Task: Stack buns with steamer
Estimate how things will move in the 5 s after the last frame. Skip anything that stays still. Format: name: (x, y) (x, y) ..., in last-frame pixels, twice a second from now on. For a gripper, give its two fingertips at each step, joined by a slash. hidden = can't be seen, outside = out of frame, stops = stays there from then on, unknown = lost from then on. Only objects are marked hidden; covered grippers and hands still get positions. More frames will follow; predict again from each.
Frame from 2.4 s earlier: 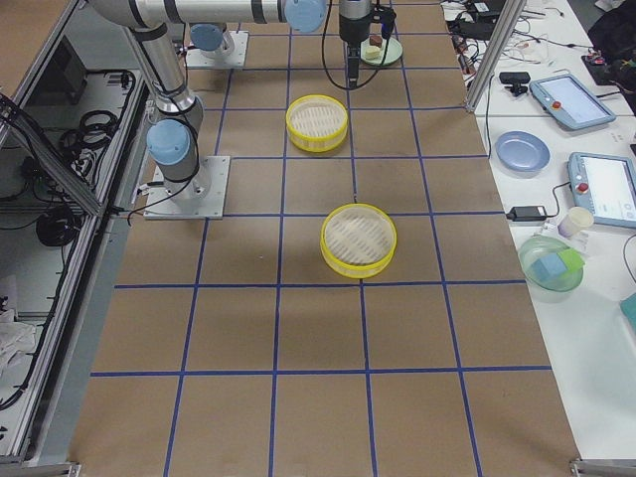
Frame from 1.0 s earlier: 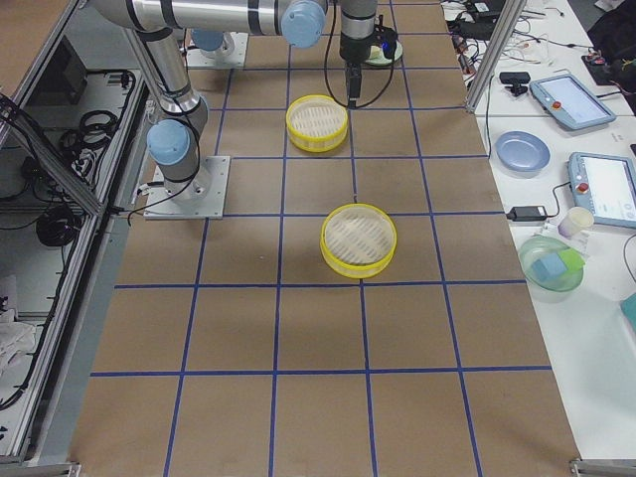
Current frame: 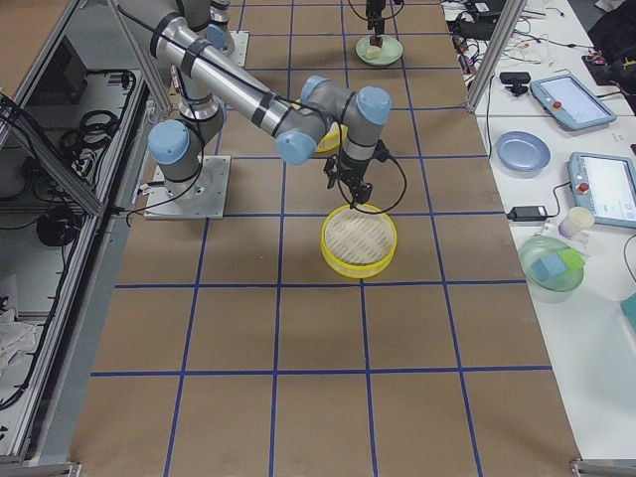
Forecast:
yellow steamer tray: (359, 241) (359, 241) (359, 241) (359, 241) (355, 229) (350, 212) (344, 195) (339, 162) (331, 144) (325, 130) (322, 119)
white bun: (373, 52) (373, 52) (374, 49) (376, 44) (365, 56) (347, 76) (330, 95) hidden hidden hidden hidden
left gripper: (360, 206)/(346, 199) (364, 236)/(350, 227) (366, 257)/(356, 247) (367, 271)/(363, 263) (365, 263)/(364, 256) (362, 244)/(362, 237) (359, 225)/(359, 219) (346, 189)/(347, 184) (335, 169)/(336, 163) (327, 153)/(328, 147) (320, 136)/(321, 131)
right gripper: (377, 42)/(377, 35) (376, 52)/(375, 45) (377, 53)/(376, 46) (379, 47)/(378, 40) (367, 58)/(366, 52) (347, 78)/(347, 72) (328, 97)/(328, 91) (322, 100)/(322, 94) (322, 96)/(322, 90) (333, 80)/(333, 74) (356, 51)/(356, 45)

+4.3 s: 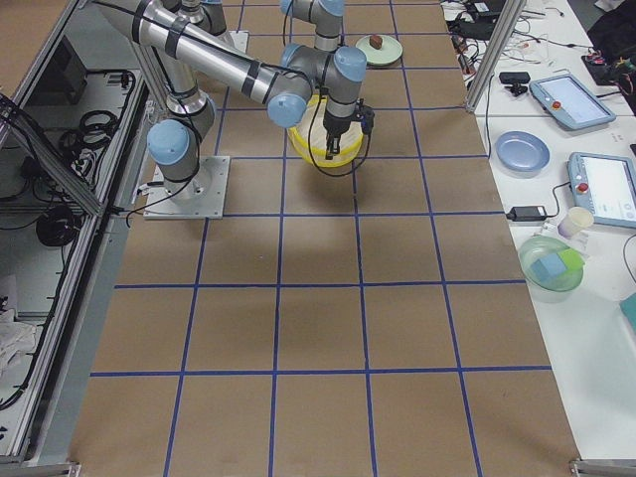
yellow steamer tray: (326, 135) (323, 124) (321, 117) (320, 113) (319, 110) (317, 110) stops
brown bun: (376, 41) (376, 41) (376, 41) (376, 41) (376, 41) (378, 39) (380, 37) (382, 35) (380, 35) (347, 59) (327, 76)
left gripper: (330, 160)/(331, 154) (323, 143)/(324, 138) (318, 134)/(319, 129) (315, 130)/(316, 125) (312, 127)/(313, 121) (309, 129)/(310, 123) (307, 131)/(308, 125) (305, 132)/(307, 125) (323, 107)/(324, 101) (339, 85)/(339, 80) (347, 74)/(347, 69)
right gripper: (323, 92)/(323, 86) (347, 62)/(347, 56) (361, 49)/(361, 43) (369, 47)/(369, 41) (376, 45)/(376, 39) (379, 43)/(379, 36) (381, 40)/(381, 34) (384, 38)/(383, 32) (383, 38)/(382, 32) (349, 62)/(349, 55) (333, 75)/(332, 68)

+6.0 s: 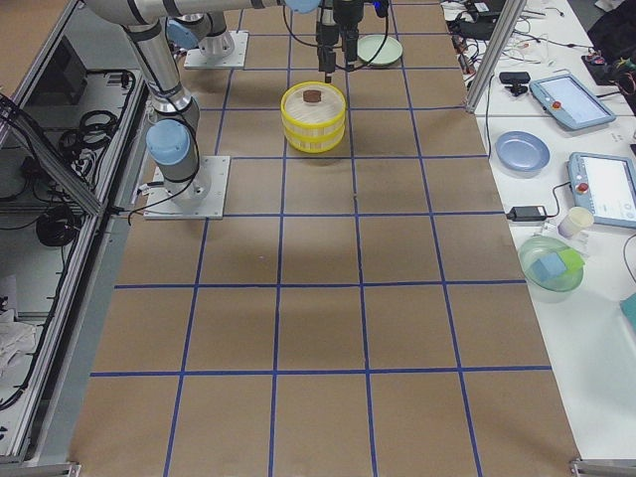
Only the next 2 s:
left gripper: (351, 71)/(351, 66) (351, 76)/(351, 71) (351, 81)/(351, 76) stops

